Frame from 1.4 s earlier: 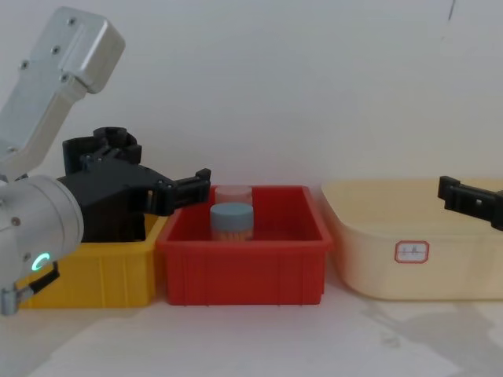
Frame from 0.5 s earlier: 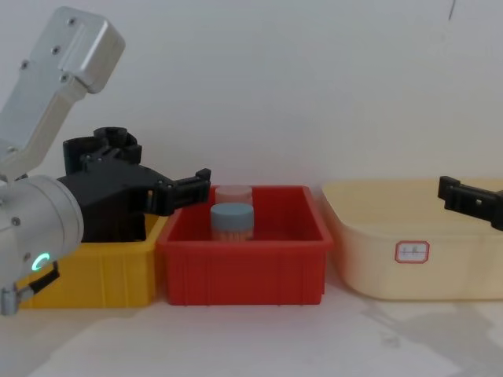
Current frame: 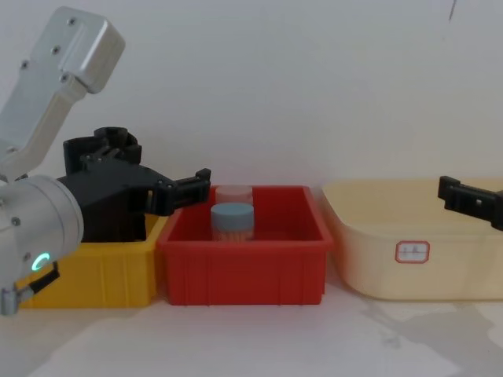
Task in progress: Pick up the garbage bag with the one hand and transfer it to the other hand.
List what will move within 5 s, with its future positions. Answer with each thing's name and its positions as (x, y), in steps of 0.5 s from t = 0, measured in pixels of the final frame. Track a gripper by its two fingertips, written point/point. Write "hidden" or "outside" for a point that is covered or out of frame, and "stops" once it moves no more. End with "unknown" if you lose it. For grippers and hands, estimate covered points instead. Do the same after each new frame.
black garbage bag roll: (93, 211) (93, 211) (93, 211) (93, 211) (93, 211) (93, 211) (93, 211) (93, 211) (94, 210) (101, 193) (141, 115)
left gripper: (206, 185)/(135, 154) (176, 185)/(102, 158) (145, 185)/(69, 163) (115, 185)/(35, 167) (120, 190)/(46, 173) (125, 195)/(56, 179) (127, 201)/(62, 186) (128, 199)/(70, 186) (118, 195)/(86, 186) (121, 178)/(95, 170) (157, 102)/(132, 97)

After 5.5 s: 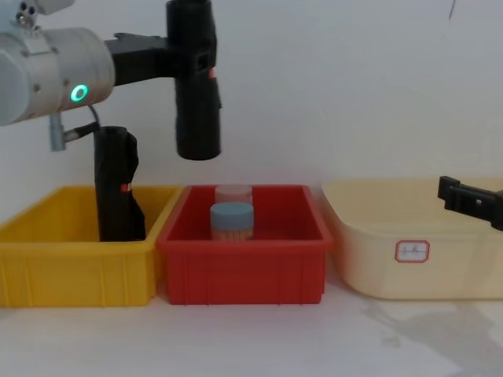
black garbage bag roll: (195, 77) (223, 74) (251, 71) (255, 72) (257, 72) (257, 72) (257, 72) (257, 72) (256, 72) (260, 75) (267, 77)
left gripper: (211, 58)/(187, 56) (239, 53)/(215, 52) (266, 48)/(242, 49) (270, 48)/(247, 49) (272, 48)/(248, 49) (272, 48)/(248, 49) (272, 48)/(248, 49) (272, 48)/(248, 49) (272, 48)/(248, 49) (278, 47)/(244, 49) (287, 46)/(237, 49)
right gripper: (442, 189)/(501, 177) (430, 185)/(496, 172) (418, 181)/(490, 167) (325, 171)/(391, 153) (268, 165)/(330, 143) (245, 161)/(306, 140) (235, 153)/(294, 132) (233, 142)/(284, 124) (235, 129)/(272, 117) (239, 126)/(271, 116) (245, 128)/(277, 118)

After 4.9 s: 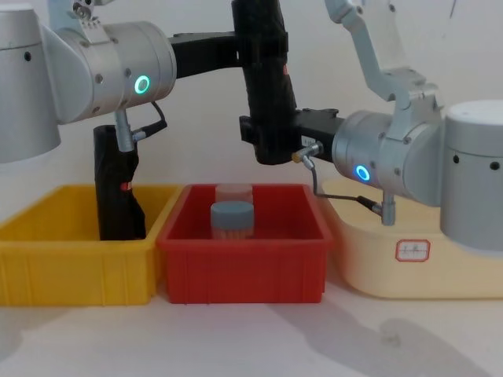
black garbage bag roll: (266, 78) (274, 72) (282, 67) (307, 70) (346, 82) (385, 95) (407, 160) (395, 209) (383, 215) stops
left gripper: (285, 46)/(238, 49) (291, 46)/(235, 49) (290, 46)/(229, 48) (273, 43)/(210, 45) (238, 47)/(171, 46) (200, 61)/(129, 56) (187, 83)/(116, 75) (182, 91)/(112, 81) stops
right gripper: (244, 129)/(276, 119) (251, 123)/(283, 114) (260, 117)/(291, 108) (286, 117)/(317, 108) (326, 127)/(358, 117) (365, 141)/(397, 129) (378, 155)/(422, 141) (380, 162)/(437, 146) (361, 176)/(418, 159) (329, 198)/(382, 180) (297, 220)/(346, 200)

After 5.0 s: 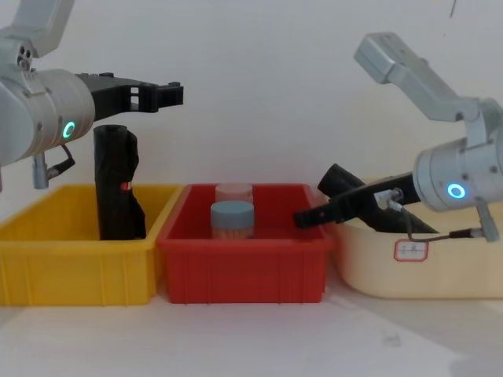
toothpick jar with blue lid: (233, 240) (233, 240) (233, 240) (233, 240) (233, 240) (233, 239) (234, 238) (235, 219) (240, 177) (313, 141) (384, 201)
right gripper: (297, 220)/(346, 200) (286, 196)/(332, 180) (273, 181)/(317, 165) (240, 200)/(286, 178) (213, 209)/(259, 185) (214, 219)/(248, 200) (215, 230)/(237, 215) (217, 211)/(236, 198) (225, 163)/(243, 155) (299, 127)/(316, 122) (359, 121)/(384, 116)

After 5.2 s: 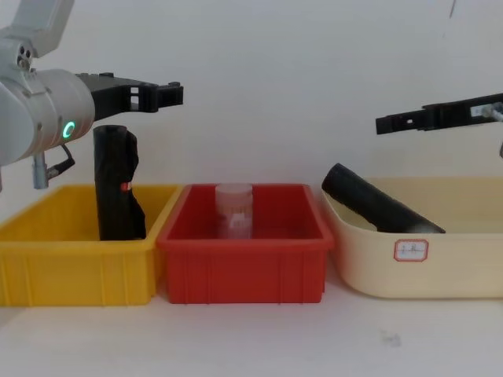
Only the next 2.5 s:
black garbage bag roll: (387, 214) (389, 229) stops
toothpick jar with blue lid: (412, 251) (428, 253) stops
left gripper: (180, 94)/(110, 84) (180, 94)/(110, 84) (181, 94)/(111, 84) (202, 98)/(136, 88) (233, 105)/(172, 98) (244, 109)/(186, 101)
right gripper: (378, 126)/(410, 121) (397, 103)/(448, 97) (380, 134)/(432, 131) (365, 151)/(423, 146) (351, 132)/(414, 125) (346, 122)/(409, 114)

